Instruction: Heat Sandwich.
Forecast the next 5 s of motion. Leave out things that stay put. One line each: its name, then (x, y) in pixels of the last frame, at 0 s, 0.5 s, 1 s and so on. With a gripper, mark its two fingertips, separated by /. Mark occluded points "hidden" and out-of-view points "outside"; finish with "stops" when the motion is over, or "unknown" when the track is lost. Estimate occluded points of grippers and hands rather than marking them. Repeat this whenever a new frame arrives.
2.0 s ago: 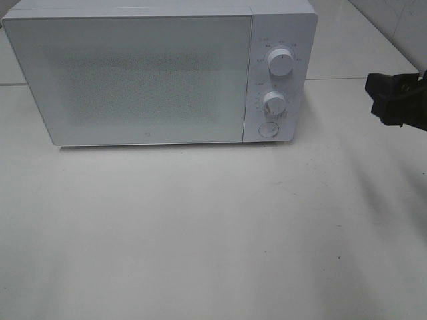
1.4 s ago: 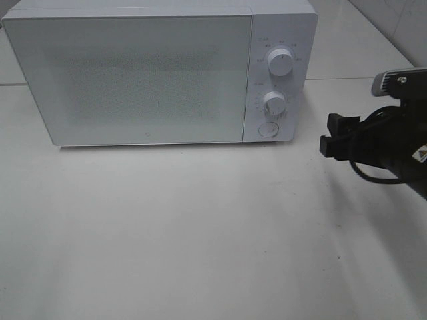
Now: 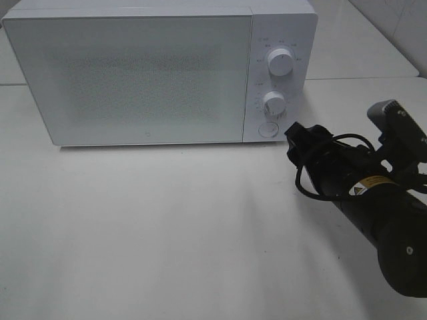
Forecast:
white microwave door: (136, 81) (136, 81) (136, 81) (136, 81) (136, 81) (136, 81) (136, 81) (129, 95) (112, 121) (88, 140) (77, 149)
black robot gripper: (290, 155)/(291, 148) (297, 159)/(297, 152) (301, 160)/(300, 153) (289, 153)/(288, 146) (277, 145)/(277, 139) (271, 138)/(271, 133) (268, 133)/(268, 128) (267, 131)/(267, 126) (266, 131)/(266, 125) (266, 132)/(266, 127) (266, 135)/(266, 129)

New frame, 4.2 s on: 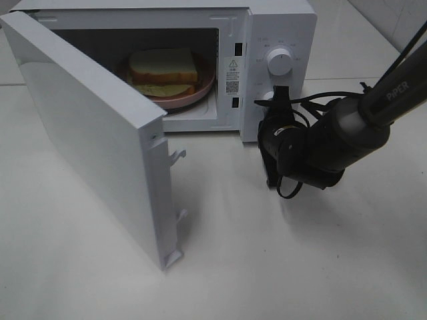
white microwave door: (94, 135) (83, 144) (75, 151) stops
black robot gripper: (266, 131)/(266, 125) (266, 133)/(266, 128) (267, 136)/(267, 131) (278, 142)/(278, 136) (295, 160)/(293, 153) (286, 173)/(284, 167) (273, 191)/(276, 183) (298, 213)/(305, 209) (324, 224)/(325, 216) (337, 224)/(335, 213) (329, 217)/(335, 210)

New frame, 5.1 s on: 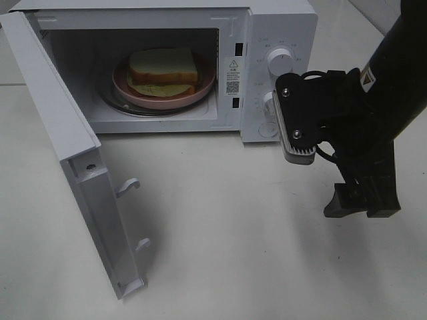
pink plate with sandwich: (164, 79) (164, 79) (164, 79) (164, 79) (164, 79) (164, 79) (164, 79) (164, 79) (163, 80) (160, 81) (160, 88)
black robot gripper: (326, 214)/(332, 207) (297, 191)/(304, 184) (267, 169)/(276, 162) (236, 154)/(244, 146) (205, 138)/(212, 130) (182, 127)/(188, 116) (175, 123)/(180, 110) (168, 119)/(173, 103) (165, 115)/(169, 102) (166, 113)/(168, 105) (176, 115)/(177, 108)

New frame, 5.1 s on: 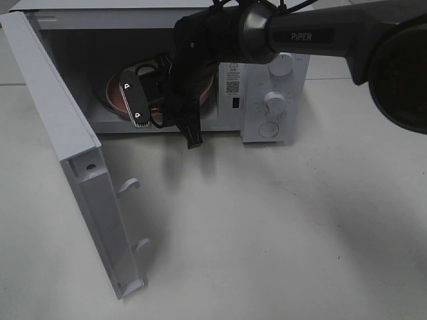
pink plate with sandwich: (160, 90) (159, 99) (165, 108) (186, 119) (223, 140) (261, 160) (310, 185) (368, 191) (418, 171) (426, 153) hidden
black robot gripper: (179, 116)/(180, 109) (190, 120)/(191, 113) (205, 133)/(207, 126) (228, 148)/(230, 141) (264, 185)/(261, 176) (300, 221)/(292, 210) (353, 259)/(344, 246) (403, 270)/(395, 255) outside outside (426, 197)/(426, 187)

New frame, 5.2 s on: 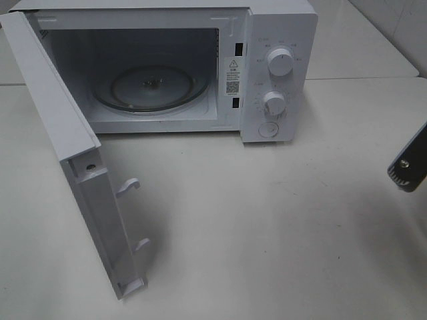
pink plate with sandwich: hidden hidden (426, 210) (426, 218) (426, 224) stops
black robot gripper: (426, 197)/(426, 187) (425, 212)/(426, 202) (417, 219)/(421, 209) (398, 229)/(407, 220) (391, 233)/(401, 224) (387, 238)/(402, 228) (374, 246)/(410, 226) (369, 244)/(412, 220) outside outside outside

